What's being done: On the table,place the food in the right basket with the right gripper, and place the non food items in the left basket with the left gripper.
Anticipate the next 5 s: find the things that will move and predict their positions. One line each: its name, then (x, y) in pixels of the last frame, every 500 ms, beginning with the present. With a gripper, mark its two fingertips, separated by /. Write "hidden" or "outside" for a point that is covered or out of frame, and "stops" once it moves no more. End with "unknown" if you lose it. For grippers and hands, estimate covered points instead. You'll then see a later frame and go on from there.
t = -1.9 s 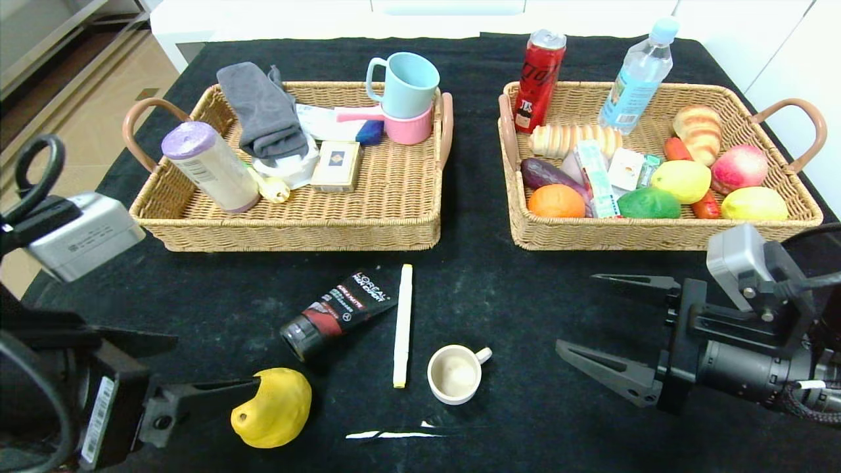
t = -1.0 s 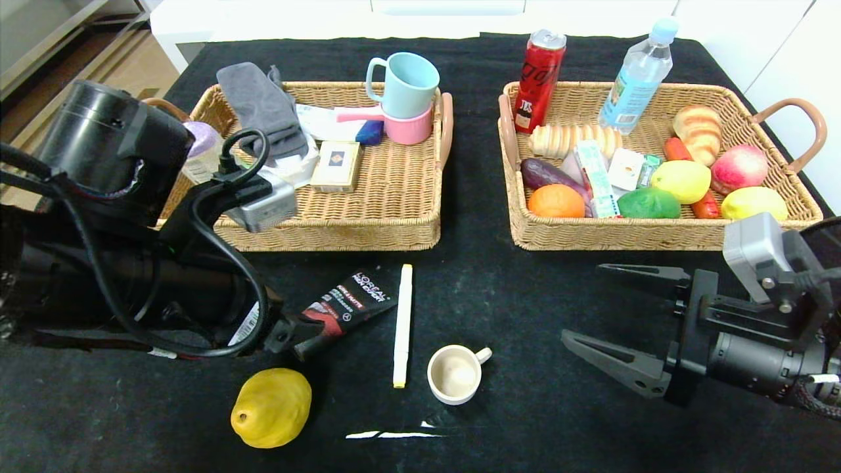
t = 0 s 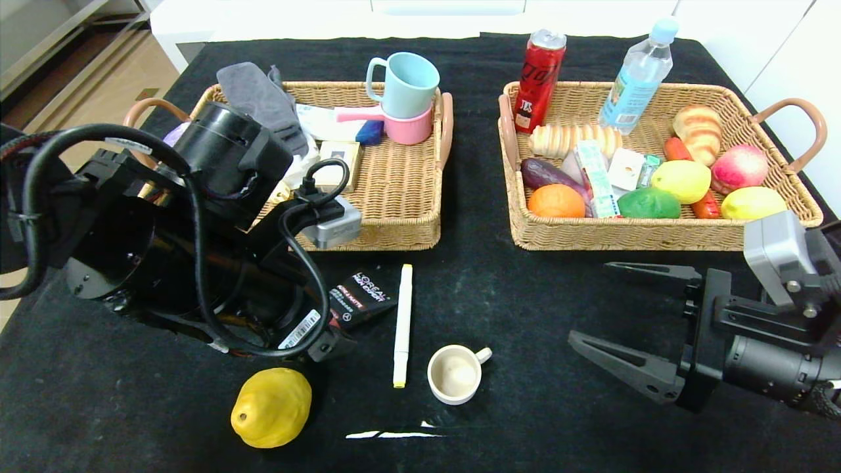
black L'Oreal tube: (336, 315) (336, 315) (336, 315) (336, 315) (336, 315) (335, 315) (334, 311) (330, 279) (332, 224) (335, 169) (336, 145)
robot's left gripper: (302, 287)/(353, 342) (306, 290)/(356, 343) (310, 292)/(359, 344) (307, 295)/(357, 346) (320, 310)/(343, 333) (321, 313)/(342, 336) (319, 313)/(341, 335) (311, 289)/(336, 309) (318, 234)/(349, 247) (326, 194)/(358, 204) (328, 168)/(359, 177)

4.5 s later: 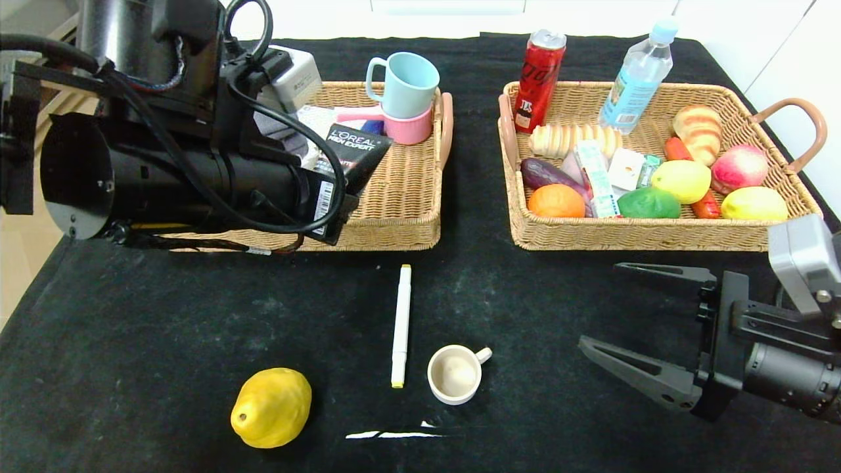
black L'Oreal tube: (335, 171) (336, 146) (347, 139) (367, 158) (388, 184) (388, 184) (388, 184) hidden hidden hidden hidden
robot's left gripper: (326, 195)/(358, 206) (327, 171)/(359, 179) (341, 153)/(370, 160) (350, 149)/(380, 155) (342, 150)/(395, 162) (345, 153)/(409, 169) (345, 212)/(421, 223) (342, 277)/(421, 287) (362, 304)/(438, 317) (362, 312)/(436, 328) (371, 314)/(429, 327)
robot's right gripper: (587, 351)/(615, 277) (588, 350)/(616, 277) (598, 337)/(627, 265) (602, 334)/(631, 262) (605, 334)/(634, 260) (604, 338)/(633, 263) (606, 341)/(634, 264) (607, 342)/(635, 264) (607, 344)/(635, 266) (603, 353)/(631, 272) (602, 354)/(630, 273)

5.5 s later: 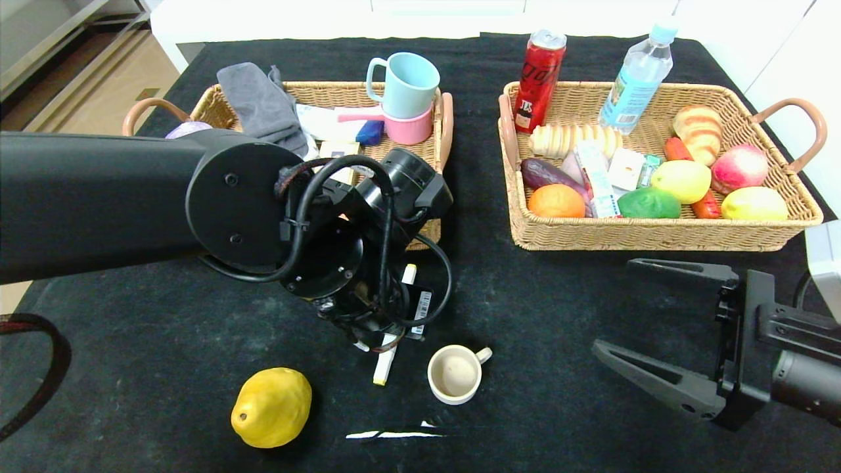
white and yellow marker: (396, 325) (394, 326) (392, 327) (382, 328) (371, 315) (361, 282) (360, 223) (359, 173) (355, 148) (350, 130) (363, 132)
robot's left gripper: (395, 321)/(405, 323) (395, 322)/(404, 324) (395, 323)/(404, 325) (384, 326)/(394, 328) (372, 314)/(382, 316) (365, 287)/(375, 289) (360, 225)/(370, 225) (362, 181)/(371, 181) (357, 144)/(367, 142) (353, 132)/(362, 131) (336, 140)/(375, 134)
robot's right gripper: (602, 355)/(629, 273) (601, 357)/(629, 275) (599, 361)/(626, 278) (599, 362)/(626, 279) (599, 365)/(626, 281) stops

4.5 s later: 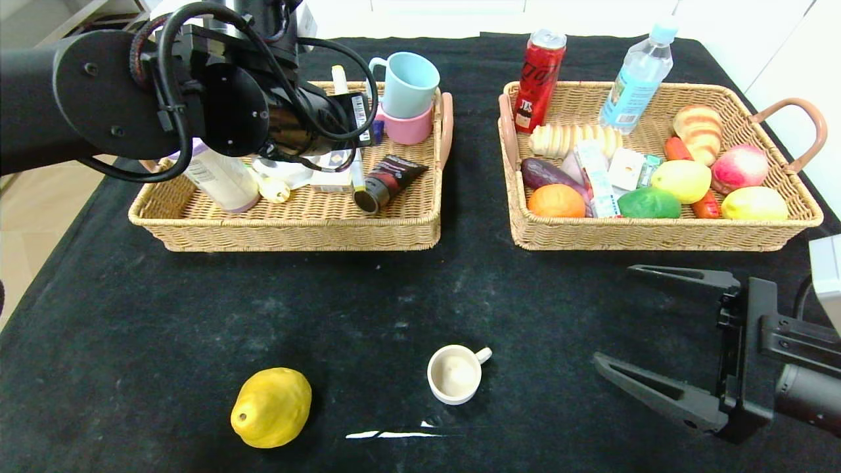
white and yellow marker: (350, 129) (364, 133) (419, 174) (427, 180) stops
robot's left gripper: (353, 133)/(361, 131) (335, 140)/(376, 134) (325, 142)/(383, 133) (330, 162)/(398, 157) (345, 201)/(422, 214) (354, 246)/(428, 284) (377, 290)/(447, 345) (383, 318)/(447, 380) (392, 314)/(455, 372) (399, 316)/(460, 373) (401, 321)/(461, 377)
robot's right gripper: (601, 369)/(628, 281) (601, 369)/(628, 281) (601, 371)/(628, 282) (601, 370)/(628, 282) (602, 370)/(629, 281) (607, 366)/(635, 278) (616, 365)/(643, 273) (625, 368)/(651, 272) (625, 368)/(651, 272) (624, 370)/(650, 273) (620, 373)/(645, 278)

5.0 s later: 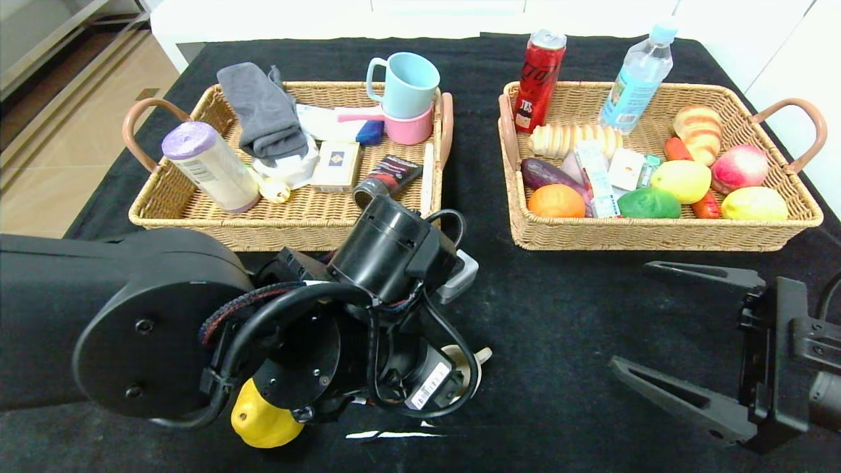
small cream cup: (456, 373) (451, 368) (445, 363) (445, 363) (442, 359) (432, 327) (407, 267) (363, 216) (332, 182) (324, 168) (290, 200)
robot's left gripper: (401, 321)/(461, 377) (411, 330)/(452, 368) (430, 348)/(434, 351) (430, 349)/(434, 353) (430, 350)/(434, 354) (420, 334)/(425, 338) (396, 264)/(401, 266) (352, 215)/(357, 216) (315, 183)/(320, 184) (306, 165)/(311, 165) (294, 165)/(327, 167)

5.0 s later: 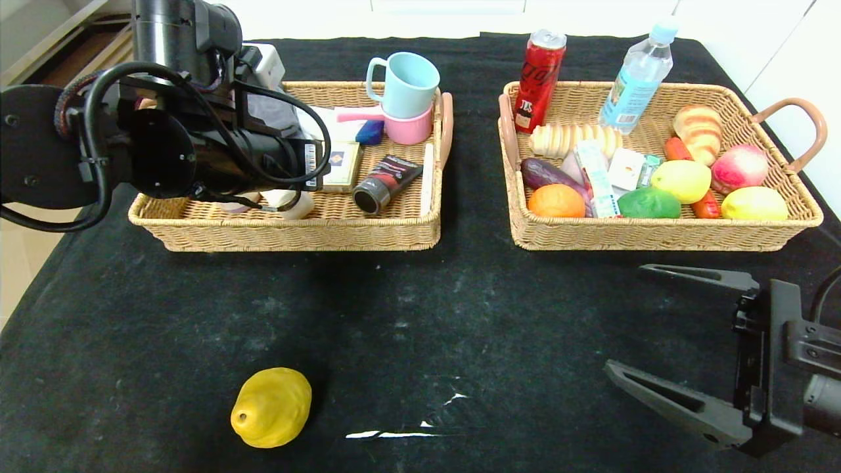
small cream cup: (290, 200) (325, 205) stops
robot's left gripper: (294, 165)/(327, 167) (282, 169)/(338, 173) (276, 172)/(343, 178) (269, 185)/(346, 196) (257, 260)/(340, 277) (234, 342)/(318, 367) (235, 383)/(316, 415) (239, 397)/(320, 427) (263, 395)/(318, 415) stops
robot's right gripper: (614, 377)/(640, 281) (615, 376)/(641, 280) (615, 376)/(640, 280) (614, 377)/(639, 281) (612, 384)/(636, 286) (609, 389)/(633, 291) (605, 393)/(629, 295) stops

